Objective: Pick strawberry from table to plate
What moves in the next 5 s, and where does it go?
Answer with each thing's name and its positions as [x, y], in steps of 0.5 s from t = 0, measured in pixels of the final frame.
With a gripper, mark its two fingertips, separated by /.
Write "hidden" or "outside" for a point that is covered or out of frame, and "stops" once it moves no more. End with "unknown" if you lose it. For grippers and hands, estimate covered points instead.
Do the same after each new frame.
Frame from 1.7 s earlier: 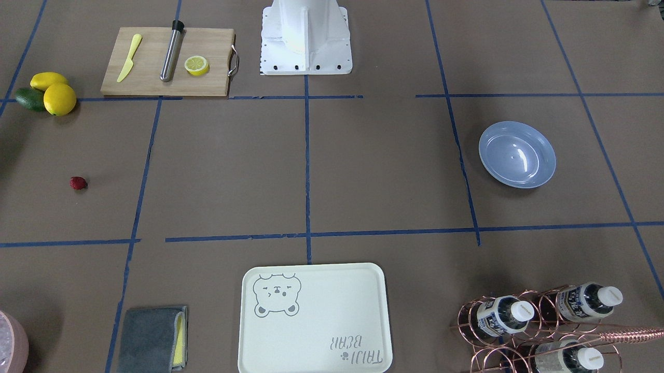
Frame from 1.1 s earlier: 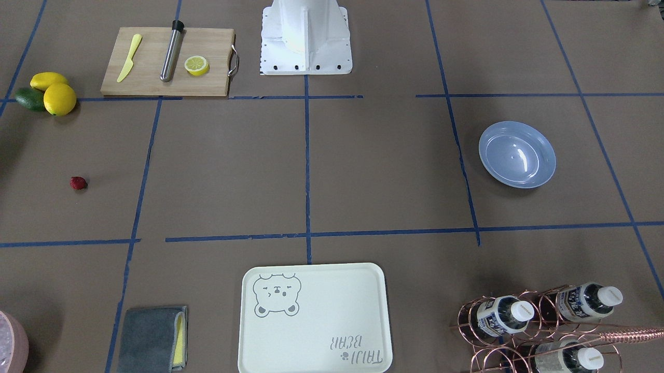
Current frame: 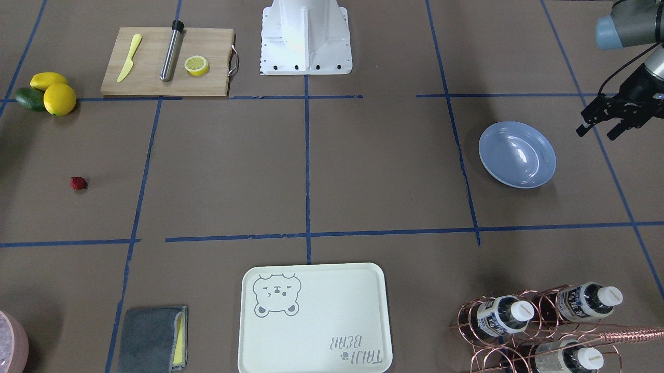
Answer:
blue plate: [517, 154] [517, 154] [517, 154] [517, 154] [516, 154] [515, 154] [510, 163] [453, 164] [380, 163] [322, 162] [317, 161]
robot's left gripper: [610, 138]/[580, 134] [577, 150]/[551, 149] [561, 154]/[539, 154] [552, 155]/[540, 155] [551, 156]/[541, 155] [546, 155]/[544, 155] [546, 156]/[544, 156] [519, 180]/[517, 180] [425, 167]/[423, 167] [349, 148]/[348, 148] [344, 146]/[341, 148]
robot's right gripper: outside outside outside outside outside outside outside outside outside outside [7, 165]/outside

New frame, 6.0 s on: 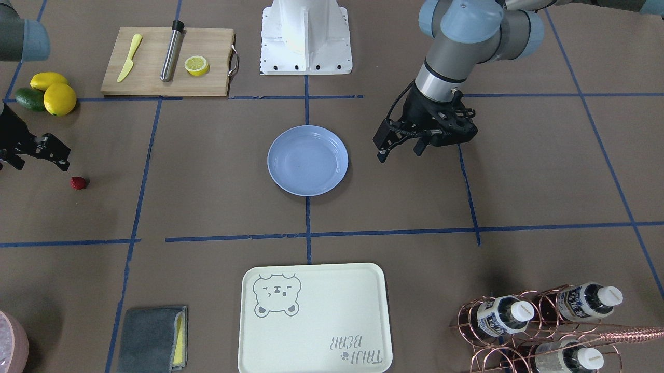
small red strawberry: [79, 183] [79, 183] [79, 183] [79, 183] [79, 183] [88, 180] [101, 175] [138, 168] [195, 160] hidden hidden
robot's left gripper: [416, 154]/[382, 159] [445, 163]/[408, 168] [459, 168]/[422, 172] [464, 169]/[426, 173] [465, 169]/[428, 174] [471, 171]/[434, 176] [504, 174]/[462, 179] [570, 181]/[521, 181] [651, 185]/[597, 180] outside/[645, 173] outside/[649, 170]
robot's right gripper: [66, 169]/[25, 167] [80, 173]/[39, 173] [94, 179]/[54, 180] [97, 187]/[60, 187] [92, 186]/[64, 186] [83, 185]/[70, 185] [100, 176]/[87, 178] [136, 177]/[123, 178] [209, 162]/[197, 163] [274, 168]/[262, 168] [305, 167]/[293, 168]

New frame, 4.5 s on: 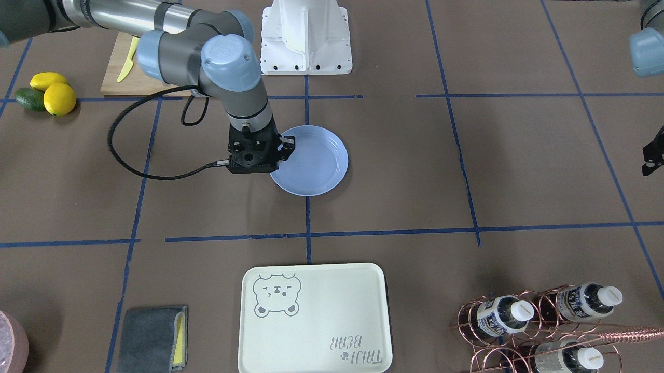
robot's left gripper: outside/[646, 172] outside/[649, 170] outside/[650, 170] outside/[652, 170] outside/[661, 169] outside outside outside outside outside outside
robot's right gripper: [277, 168]/[265, 169] [306, 167]/[295, 168] [314, 166]/[303, 167] [325, 162]/[293, 163] [300, 152]/[259, 152] [164, 137]/[113, 142] [22, 146]/outside outside outside outside outside

